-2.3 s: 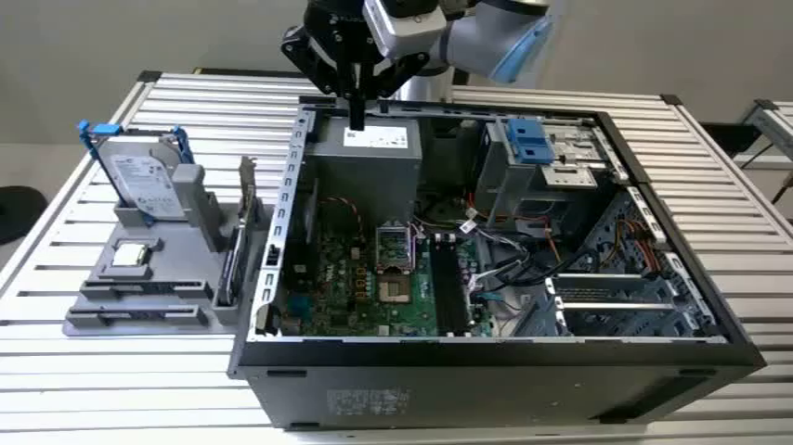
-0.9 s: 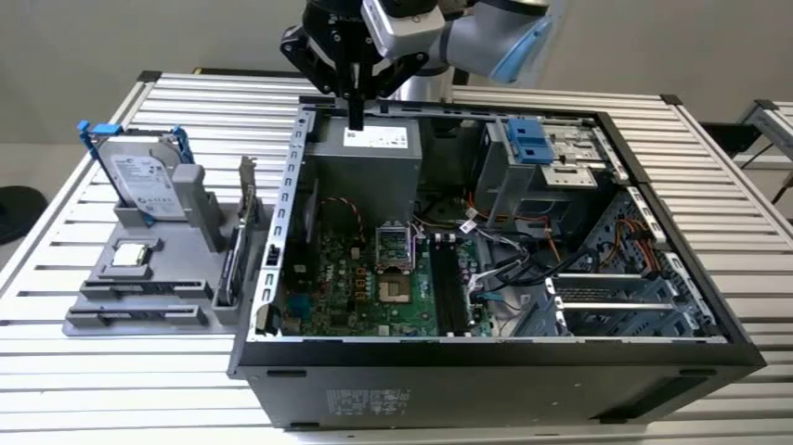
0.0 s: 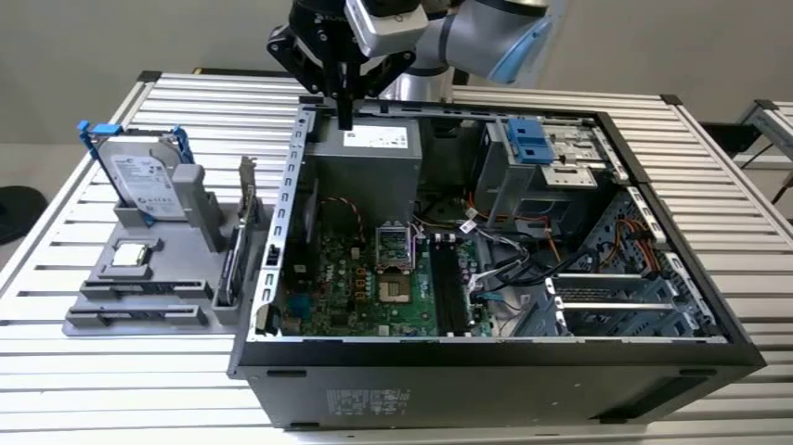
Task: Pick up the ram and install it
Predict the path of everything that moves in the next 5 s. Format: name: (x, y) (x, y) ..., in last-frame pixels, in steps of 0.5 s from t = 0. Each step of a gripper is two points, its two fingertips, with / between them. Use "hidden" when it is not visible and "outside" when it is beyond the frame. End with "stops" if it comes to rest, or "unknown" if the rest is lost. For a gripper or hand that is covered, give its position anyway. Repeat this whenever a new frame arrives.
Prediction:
gripper: (347, 125)/(347, 125) (343, 125)/(343, 125) (339, 124)/(339, 124) (333, 124)/(333, 124) (327, 124)/(327, 124) (321, 124)/(321, 124) (317, 124)/(317, 124) (312, 124)/(312, 124) (307, 124)/(307, 124) (302, 123)/(302, 123) (297, 123)/(297, 123)

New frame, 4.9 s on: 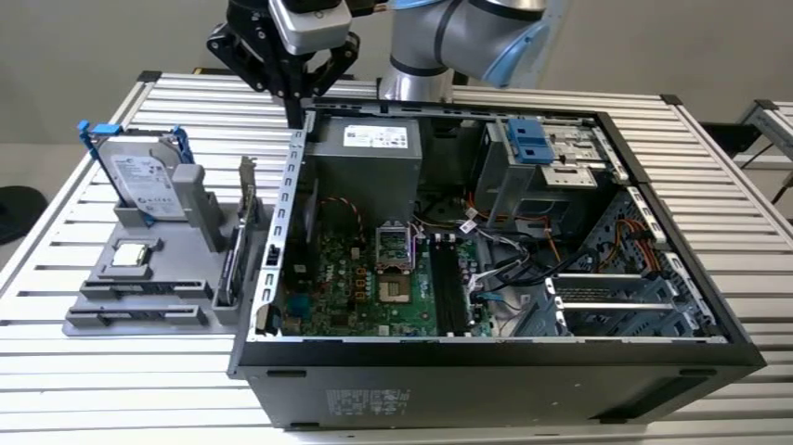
gripper: (298, 123)/(298, 123) (293, 123)/(293, 123) (288, 123)/(288, 123) (283, 123)/(283, 123) (278, 123)/(278, 123) (272, 123)/(272, 123) (264, 123)/(264, 123) (257, 122)/(257, 122) (250, 122)/(250, 122) (243, 122)/(243, 122) (236, 122)/(236, 122)

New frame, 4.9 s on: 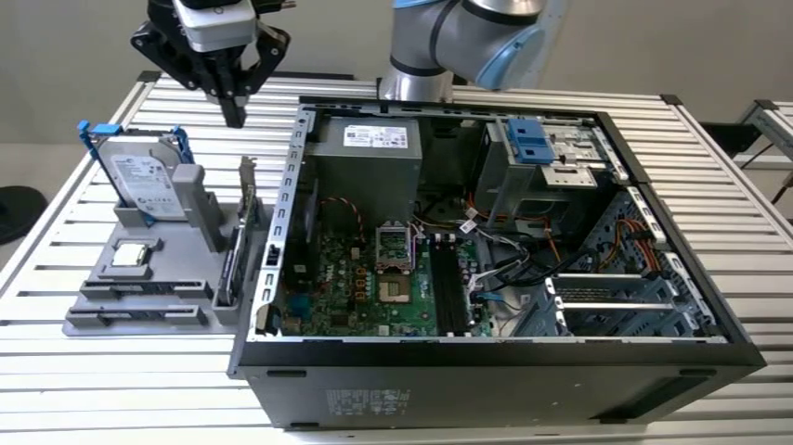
gripper: (237, 122)/(237, 122) (230, 122)/(230, 122) (223, 122)/(223, 122) (217, 122)/(217, 122) (210, 121)/(210, 121) (205, 121)/(205, 121) (199, 121)/(199, 121) (192, 121)/(192, 121) (186, 121)/(186, 121) (180, 121)/(180, 121) (175, 121)/(175, 121)

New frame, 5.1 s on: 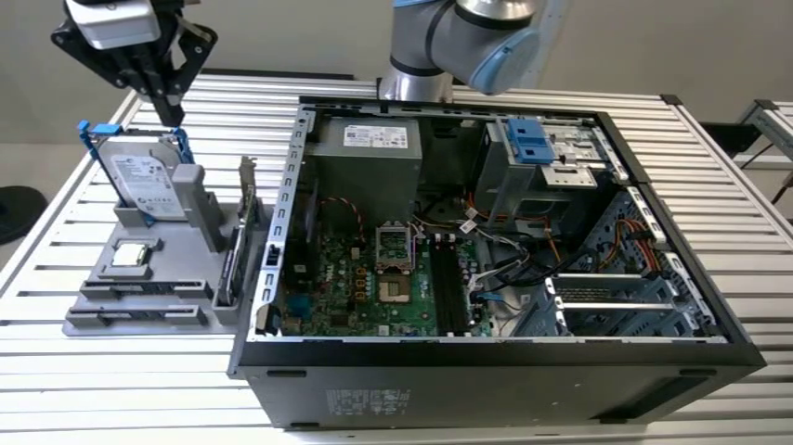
gripper: (174, 121)/(174, 121) (167, 121)/(167, 121) (158, 121)/(158, 121) (152, 120)/(152, 120) (147, 120)/(147, 120) (142, 120)/(142, 120) (135, 120)/(135, 120) (127, 120)/(127, 120) (121, 120)/(121, 120) (113, 120)/(113, 120) (105, 120)/(105, 120)

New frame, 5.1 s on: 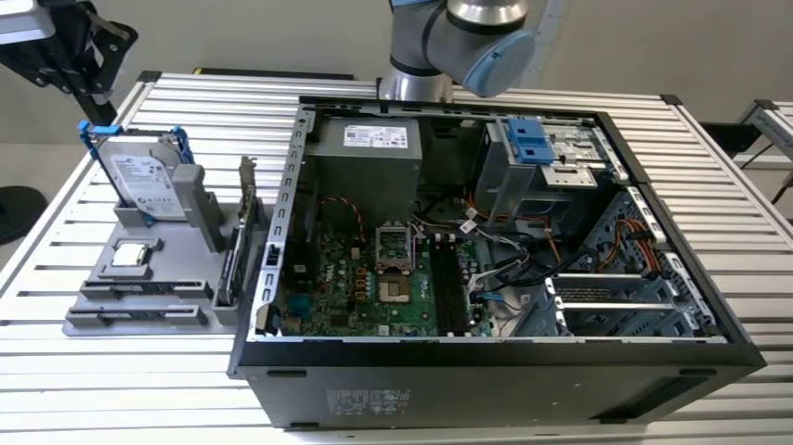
gripper: (105, 120)/(105, 120) (103, 120)/(103, 120) (102, 120)/(102, 120) (101, 122)/(101, 122) (101, 123)/(101, 123) (100, 124)/(100, 124) (99, 126)/(99, 126) (98, 128)/(98, 128) (97, 130)/(97, 130) (95, 133)/(95, 133) (93, 137)/(93, 137)

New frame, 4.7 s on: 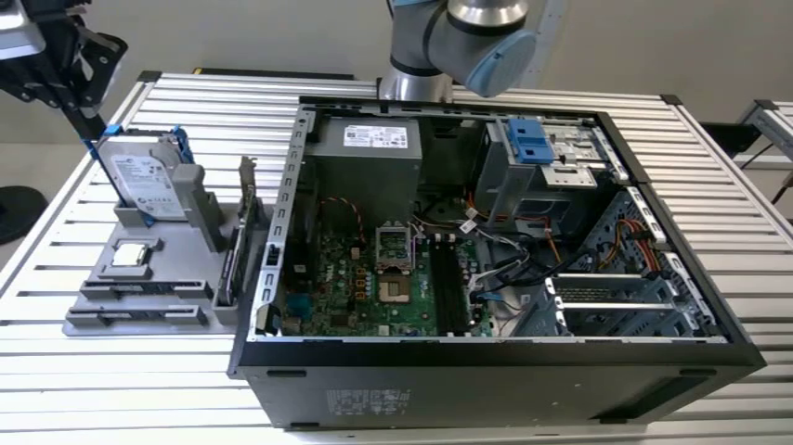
gripper: (94, 135)/(94, 135) (91, 139)/(91, 139) (89, 142)/(89, 142) (86, 146)/(86, 146) (84, 150)/(84, 150) (82, 154)/(82, 154) (79, 158)/(79, 158) (77, 161)/(77, 161) (75, 165)/(75, 165) (73, 168)/(73, 168) (71, 171)/(71, 171)

